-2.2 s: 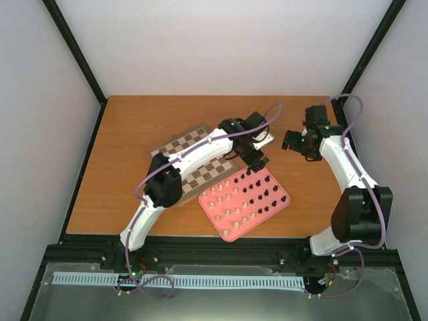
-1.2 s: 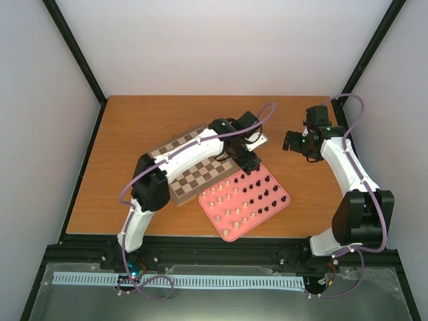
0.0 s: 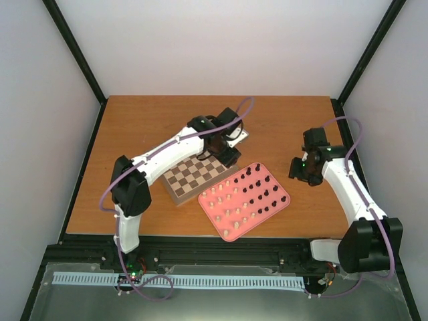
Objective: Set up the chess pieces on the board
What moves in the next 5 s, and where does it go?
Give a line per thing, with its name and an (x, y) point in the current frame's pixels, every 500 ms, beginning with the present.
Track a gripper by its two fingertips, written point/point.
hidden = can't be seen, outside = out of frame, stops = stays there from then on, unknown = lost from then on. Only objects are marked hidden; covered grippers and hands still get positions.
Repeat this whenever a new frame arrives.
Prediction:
black chess piece: (284, 199) (284, 199) (284, 199) (284, 199) (284, 199) (284, 199) (283, 192) (273, 161) (236, 134) (212, 136) (209, 143)
robot's left gripper: (224, 153)/(235, 163) (191, 136)/(205, 143) (189, 139)/(203, 145) (188, 139)/(202, 145) (187, 138)/(201, 144) (187, 138)/(201, 144) (186, 139)/(201, 145) (163, 132)/(179, 135) (148, 140)/(165, 140) (148, 144)/(165, 143) (149, 145)/(166, 144)
robot's right gripper: (291, 175)/(305, 179) (281, 196)/(292, 198) (279, 196)/(288, 198) (282, 196)/(290, 197) (280, 196)/(288, 197) (282, 197)/(286, 197) (284, 197)/(286, 197) (277, 157)/(278, 158) (230, 122)/(232, 122) (204, 136)/(206, 136) (209, 144)/(211, 144)

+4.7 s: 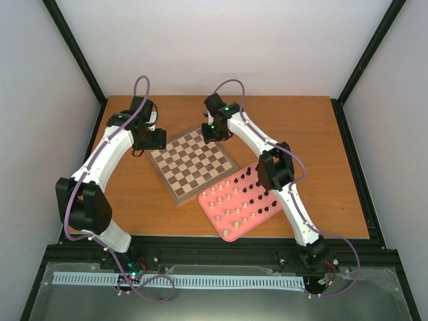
robot's left gripper: (148, 145)/(166, 144) (149, 145)/(166, 144) (150, 146)/(167, 146) (151, 146)/(170, 145) (199, 135)/(215, 140) (205, 139)/(218, 142) (203, 143)/(214, 145) (205, 144)/(214, 146) (207, 143)/(215, 144) stops
robot's right gripper: (206, 141)/(207, 141) (210, 144)/(211, 144) (208, 145)/(214, 144) (208, 131)/(219, 130) (247, 125)/(261, 126) (259, 126)/(273, 127) (262, 127)/(276, 129) stops

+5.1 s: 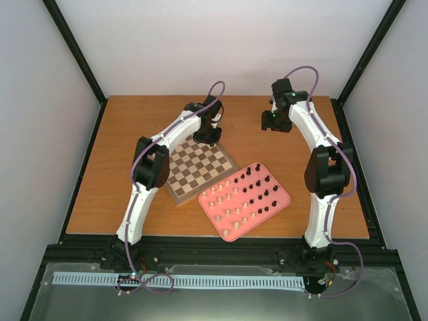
black chess piece: (212, 144) (207, 135) (198, 130) stops
robot's left gripper: (211, 143)/(213, 143) (206, 134)/(208, 135) (196, 129)/(198, 129) (199, 130)/(202, 130) (198, 131)/(203, 131) (198, 131)/(204, 131) (193, 129)/(207, 131) (182, 119)/(201, 122) (178, 131)/(199, 134) stops
robot's right gripper: (263, 129)/(277, 130) (263, 129)/(277, 130) (265, 129)/(278, 131) (265, 130)/(279, 131) (265, 130)/(279, 131) (265, 131)/(279, 132) (265, 132)/(280, 133) (277, 164)/(295, 166) (274, 184)/(289, 185) (273, 184)/(284, 185) (272, 186)/(281, 187)

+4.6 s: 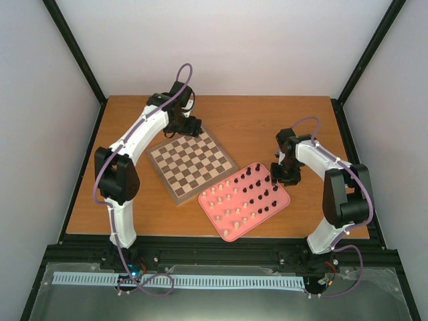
black chess piece: (276, 189) (275, 189) (275, 189) (275, 189) (265, 147) (224, 142) (214, 144) (214, 148) (213, 153) stops
robot's left gripper: (177, 130)/(198, 134) (177, 130)/(198, 134) (177, 130)/(198, 134) (177, 131)/(198, 134) (169, 132)/(191, 135) (148, 136)/(172, 137) (150, 138)/(174, 139) (150, 138)/(174, 139) (151, 139)/(175, 139) (184, 141)/(204, 145) (205, 147)/(217, 149)
robot's right gripper: (273, 184)/(284, 185) (272, 186)/(281, 187) (273, 189)/(277, 189) (275, 189)/(276, 189) (266, 146)/(267, 146) (220, 138)/(221, 138) (211, 151)/(212, 151) (211, 155)/(215, 154) (209, 154)/(220, 151) (240, 133)/(254, 132) (259, 145)/(273, 145)

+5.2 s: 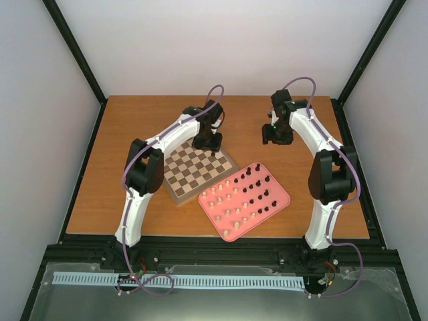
black chess piece: (213, 153) (213, 153) (213, 153) (213, 153) (208, 153) (183, 139) (192, 135) stops
robot's left gripper: (207, 150)/(219, 152) (209, 153)/(218, 155) (212, 152)/(217, 153) (213, 153)/(214, 153) (207, 152)/(208, 152) (184, 138)/(185, 138) (191, 134)/(192, 134) (193, 132)/(195, 132) stops

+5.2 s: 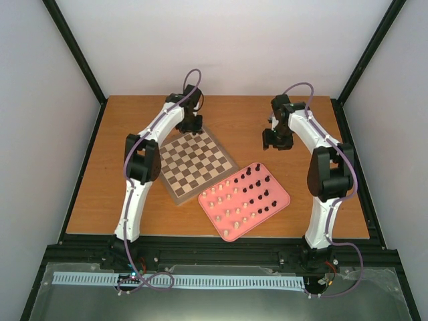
black chess piece: (267, 179) (267, 179) (267, 179) (267, 179) (268, 179) (264, 171) (237, 134) (215, 150) (211, 157) stops
robot's left gripper: (189, 131)/(197, 131) (185, 121)/(194, 121) (181, 126)/(191, 127) (180, 126)/(190, 127) (180, 126)/(189, 128) (178, 127)/(188, 128) (167, 132)/(177, 133) (166, 141)/(176, 142) (167, 142)/(177, 142) (167, 142)/(177, 142) (173, 141)/(187, 142)
robot's right gripper: (264, 149)/(278, 150) (261, 174)/(275, 173) (262, 177)/(273, 177) (264, 177)/(271, 177) (267, 178)/(268, 178) (268, 171)/(269, 171) (231, 132)/(232, 132) (214, 150)/(215, 150) (210, 157)/(212, 157) (205, 159)/(215, 156) (221, 135)/(232, 134)

